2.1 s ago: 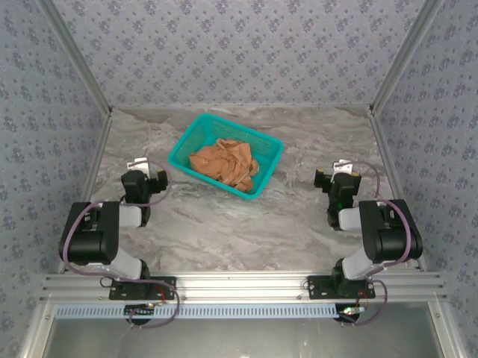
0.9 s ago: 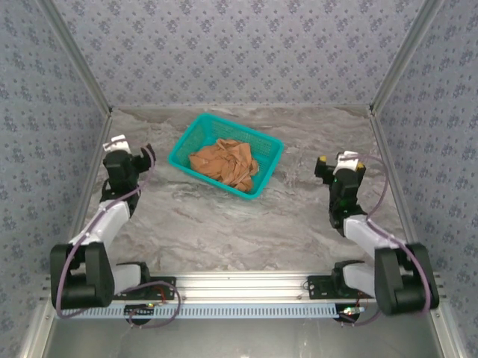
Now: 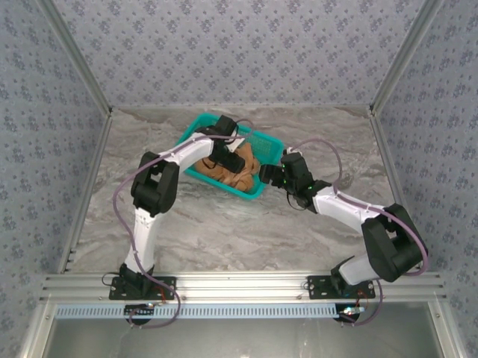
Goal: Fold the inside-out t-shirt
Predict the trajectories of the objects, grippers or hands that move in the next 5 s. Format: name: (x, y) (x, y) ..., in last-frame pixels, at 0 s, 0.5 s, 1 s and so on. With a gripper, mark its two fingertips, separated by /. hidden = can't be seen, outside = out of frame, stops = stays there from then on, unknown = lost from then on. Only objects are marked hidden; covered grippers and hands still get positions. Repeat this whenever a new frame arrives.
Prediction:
orange t-shirt: (228, 165) (211, 136) (152, 105) (176, 127) (214, 157) (242, 179) (235, 172) (227, 152) (242, 150) (240, 147) (239, 152)
teal plastic basket: (226, 155) (224, 154) (151, 128) (139, 124) stops
robot's left gripper: (224, 161)/(238, 169) (209, 135)/(210, 135) (137, 97)/(139, 97) (234, 161)/(238, 162) (216, 163)/(238, 168) (210, 174)/(226, 177) (213, 166)/(213, 166) (159, 94)/(159, 94) (144, 97)/(144, 97) (136, 80)/(136, 80) (161, 100)/(161, 100)
robot's right gripper: (265, 170)/(286, 174) (259, 168)/(269, 171) (202, 142)/(218, 145) (300, 148)/(321, 154) (267, 185)/(284, 186) (251, 189)/(267, 189) (263, 172)/(264, 172) (302, 102)/(303, 102) (326, 100)/(327, 100) (331, 79)/(332, 79) (317, 67)/(329, 66)

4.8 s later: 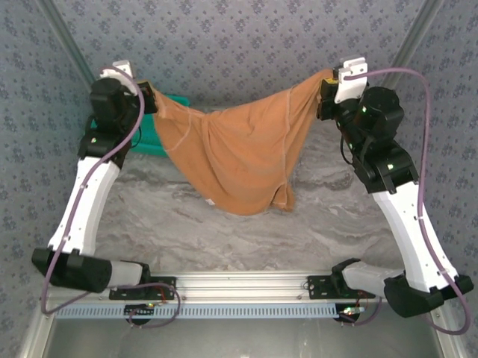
orange t-shirt: (240, 149) (238, 155) (235, 153) (231, 151) (232, 157) (244, 170) (247, 173) (247, 172) (245, 164) (247, 162) (257, 159)
robot's left gripper: (145, 83)/(145, 83) (178, 114)/(178, 114) (181, 118)/(181, 118) (177, 114)/(177, 114) (163, 117)/(163, 117) (176, 151)/(194, 150) (207, 172)/(220, 183) (215, 175)/(217, 178) (204, 150)/(204, 150) (135, 126)/(135, 126) (171, 82)/(171, 82)
robot's right gripper: (328, 77)/(329, 77) (290, 139)/(309, 134) (252, 199)/(266, 191) (260, 190)/(261, 189) (287, 152)/(287, 152) (284, 159)/(284, 159) (289, 158)/(290, 158) (290, 158)/(291, 158) (303, 142)/(304, 142) (357, 127)/(358, 126) (337, 72)/(338, 72)

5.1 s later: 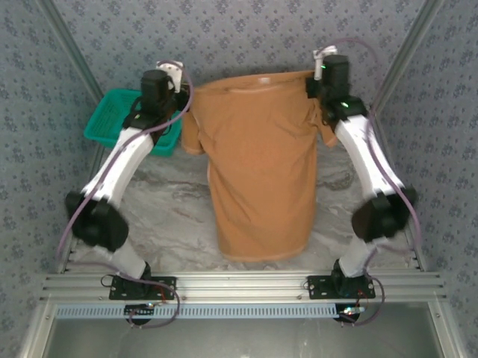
orange t-shirt: (259, 158) (269, 169) (269, 169) (269, 167) (268, 164) (268, 163) (269, 158) (270, 157) stops
robot's left gripper: (178, 85)/(184, 86) (188, 126)/(204, 126) (258, 214)/(263, 228) (269, 232)/(269, 235) (269, 204)/(269, 204) (263, 185)/(263, 185) (260, 172)/(260, 172) (266, 164)/(266, 164) (264, 160)/(264, 160) (259, 156)/(259, 156) (258, 156)/(258, 156)
robot's right gripper: (319, 74)/(322, 74) (287, 149)/(304, 145) (304, 210)/(315, 213) (305, 204)/(311, 206) (298, 193)/(311, 195) (258, 219)/(264, 216) (290, 187)/(292, 187) (280, 201)/(286, 199) (261, 205)/(264, 203) (269, 187)/(273, 186) (268, 197)/(280, 192)

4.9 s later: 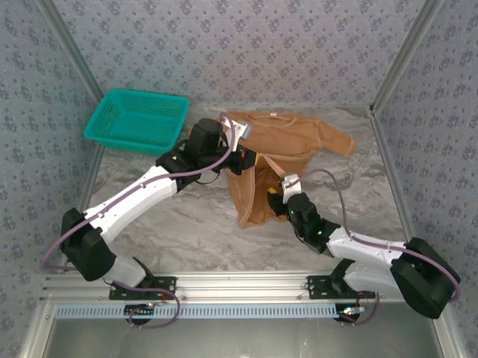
orange t-shirt: (271, 154) (271, 154) (271, 154) (272, 154) (274, 159) (275, 163) (275, 162) (275, 161) (272, 163) stops
robot's left gripper: (258, 156)/(258, 156) (258, 156)/(258, 156) (258, 156)/(258, 156) (259, 156)/(259, 156) (269, 154)/(269, 154) (265, 145)/(265, 145) (267, 149)/(267, 149) (268, 150)/(268, 150) (261, 154)/(261, 154) (259, 153)/(259, 153) (248, 138)/(248, 138)
robot's right gripper: (271, 189)/(284, 185) (260, 216)/(267, 210) (253, 199)/(257, 197) (260, 180)/(264, 178) (256, 169)/(263, 167) (245, 176)/(253, 173) (248, 169)/(257, 166) (254, 162)/(265, 161) (261, 162)/(274, 163) (259, 154)/(273, 156) (267, 171)/(282, 171)

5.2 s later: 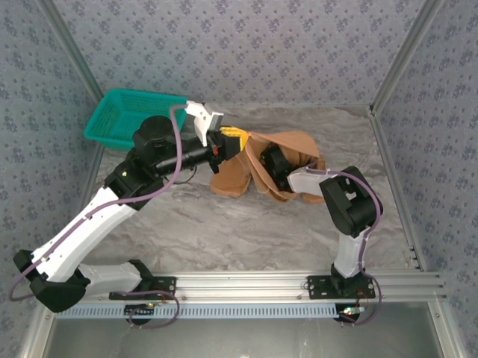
orange t-shirt: (270, 165) (268, 163) (267, 162) (263, 160) (260, 157) (262, 157) (262, 160) (264, 159) (271, 166) stops
robot's left gripper: (246, 135)/(246, 135) (243, 130)/(243, 130) (238, 127)/(238, 127) (243, 130)/(243, 130) (239, 125)/(239, 125) (225, 115)/(225, 115) (184, 102)/(184, 102) (208, 129)/(208, 129) (199, 149)/(212, 150) (238, 149)/(247, 162) (245, 143)/(245, 143)
robot's right gripper: (268, 171)/(283, 170) (267, 176)/(285, 173) (269, 172)/(287, 170) (263, 167)/(283, 165) (262, 167)/(279, 165) (271, 171)/(274, 171) (270, 177)/(270, 177) (244, 167)/(245, 167) (247, 167)/(247, 167) (248, 172)/(248, 172) (248, 172)/(249, 171)

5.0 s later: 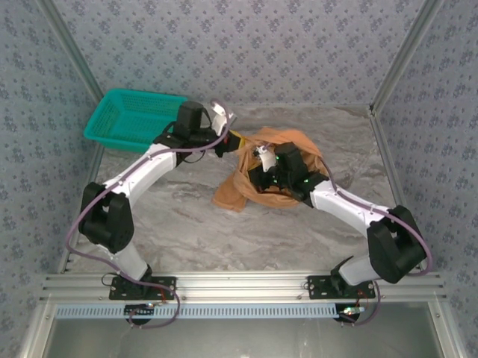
orange t-shirt: (272, 169) (245, 177) (246, 160) (253, 175) (255, 172) (257, 165) (256, 159) (250, 157) (247, 169) (250, 184) (253, 189)
robot's left gripper: (243, 140)/(243, 140) (226, 127)/(226, 127) (211, 136)/(211, 136) (205, 148)/(221, 150) (234, 175)/(250, 181) (257, 180)/(269, 196) (263, 200)/(263, 201) (256, 197)/(258, 200) (211, 169)/(227, 178) (222, 189)/(239, 191) (243, 177)/(257, 185)
robot's right gripper: (248, 172)/(248, 172) (235, 170)/(236, 169) (244, 137)/(244, 137) (250, 133)/(251, 133) (256, 124)/(256, 124) (259, 125)/(260, 125) (274, 105)/(274, 105) (262, 79)/(262, 79) (257, 136)/(257, 136) (277, 203)/(278, 203) (281, 204)/(282, 204)

